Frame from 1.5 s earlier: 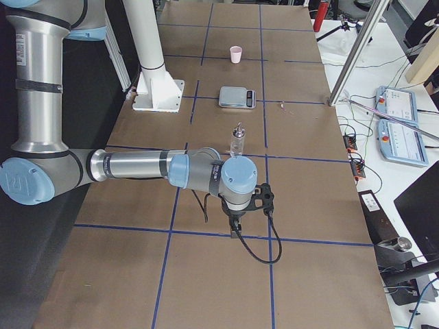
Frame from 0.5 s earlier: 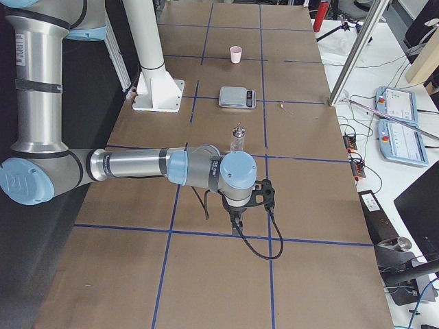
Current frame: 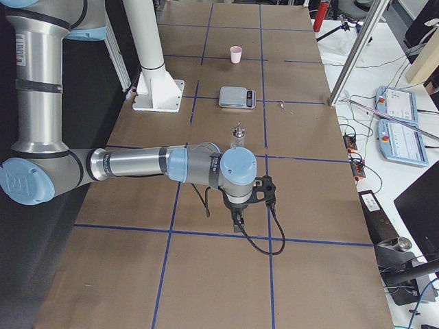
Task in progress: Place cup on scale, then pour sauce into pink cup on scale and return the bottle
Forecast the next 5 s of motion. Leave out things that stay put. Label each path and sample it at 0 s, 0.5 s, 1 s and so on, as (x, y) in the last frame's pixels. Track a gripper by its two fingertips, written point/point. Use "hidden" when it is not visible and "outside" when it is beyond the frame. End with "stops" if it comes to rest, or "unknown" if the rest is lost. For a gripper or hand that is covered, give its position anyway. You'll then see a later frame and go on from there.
pink cup: (236, 54) (236, 54) (236, 54) (236, 54) (236, 54) (235, 54) (235, 55) (235, 56) (238, 61) (241, 66) (240, 74)
robot's left gripper: outside (263, 8)/(257, 13) (254, 21)/(251, 27) (244, 34)/(244, 40) (240, 40)/(240, 47) (237, 43)/(238, 50) (236, 47)/(236, 53) (236, 50)/(236, 50) (241, 45)/(241, 45) (243, 52)/(244, 52) (235, 75)/(235, 75)
robot's right gripper: (234, 200)/(237, 225) (234, 198)/(238, 224) (237, 188)/(242, 213) (236, 189)/(241, 213) (236, 188)/(241, 213) (236, 188)/(241, 213) (237, 187)/(241, 213) (237, 187)/(241, 212) (237, 186)/(242, 211) stops

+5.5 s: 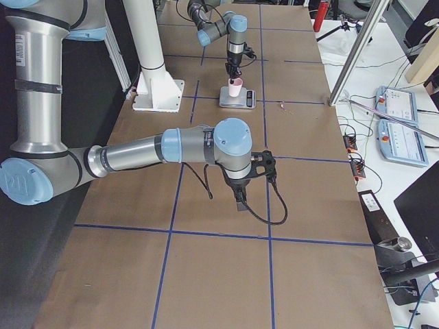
robot's left gripper: (232, 83)/(232, 84) (231, 84)/(232, 85) (230, 73)/(235, 80) (236, 57)/(242, 64) (252, 38)/(256, 45) (263, 18)/(265, 25) (269, 1)/(268, 10) outside/(265, 7) stops
robot's right gripper: (238, 180)/(242, 205) (238, 176)/(243, 201) (239, 163)/(244, 188) (231, 139)/(232, 162) (225, 111)/(224, 130) (231, 108)/(228, 126) (228, 113)/(225, 129) (228, 123)/(225, 137) (232, 135)/(230, 149) (234, 134)/(232, 148) (236, 137)/(235, 150)

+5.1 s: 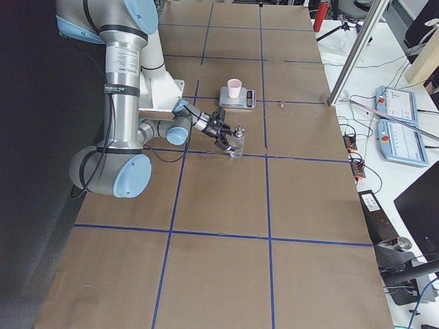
clear glass sauce bottle with metal spout: (237, 142) (239, 134) (240, 126) (242, 117) (245, 103) (246, 99) (246, 95) (246, 93) stops
robot's right gripper: (236, 138)/(235, 150) (240, 140)/(239, 152) (244, 134)/(244, 142) (246, 110)/(248, 118) (248, 102)/(252, 106) (249, 103)/(255, 102) (251, 98)/(256, 94) (248, 99)/(253, 93) (247, 100)/(252, 93) (248, 98)/(252, 89) (249, 96)/(252, 84)

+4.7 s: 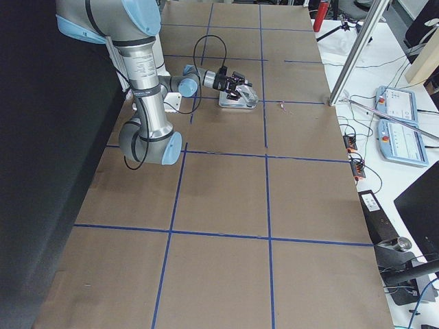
clear glass sauce bottle with metal spout: (246, 91) (246, 89) (246, 88) (246, 86) (244, 88) (243, 91) (242, 92) (241, 92) (239, 95) (238, 106) (238, 117)
robot's left gripper: outside/(259, 3) outside/(259, 3) outside/(259, 3) outside/(259, 3) outside/(260, 2) outside/(260, 1) outside/(260, 1) outside/(261, 0) outside outside outside
robot's right gripper: (249, 97)/(252, 87) (249, 96)/(252, 84) (249, 94)/(252, 82) (249, 92)/(252, 80) (248, 94)/(250, 82) (246, 96)/(249, 85) (245, 95)/(248, 88) (244, 94)/(247, 90) (243, 95)/(246, 97) (242, 105)/(244, 112) (242, 115)/(242, 123)

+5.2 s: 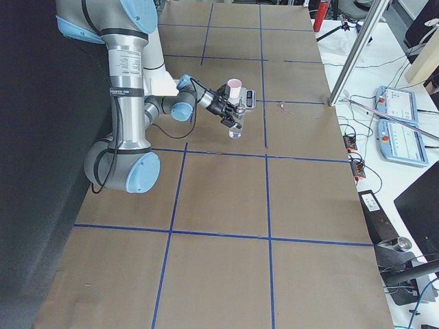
clear glass sauce bottle with metal spout: (237, 121) (237, 129) (237, 135) (237, 139) stops
robot's right gripper: (242, 119)/(241, 128) (241, 128)/(240, 137) (242, 132)/(241, 142) (242, 138)/(241, 148) (242, 139)/(241, 148) (242, 139)/(241, 148) (241, 138)/(240, 148) (237, 135)/(236, 148) (223, 137)/(220, 149) (211, 128)/(208, 139) (210, 109)/(210, 120)

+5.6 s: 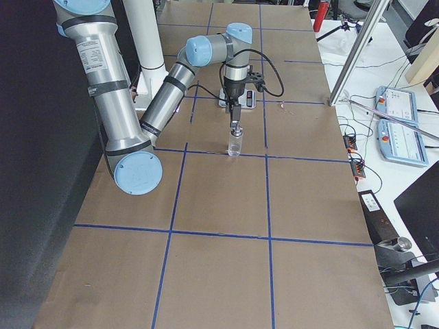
robot's right gripper: (228, 114)/(232, 127) (243, 132)/(249, 150) (246, 166)/(253, 187) (240, 182)/(245, 203) (238, 196)/(240, 219) (239, 201)/(239, 226) (239, 207)/(240, 232) stops

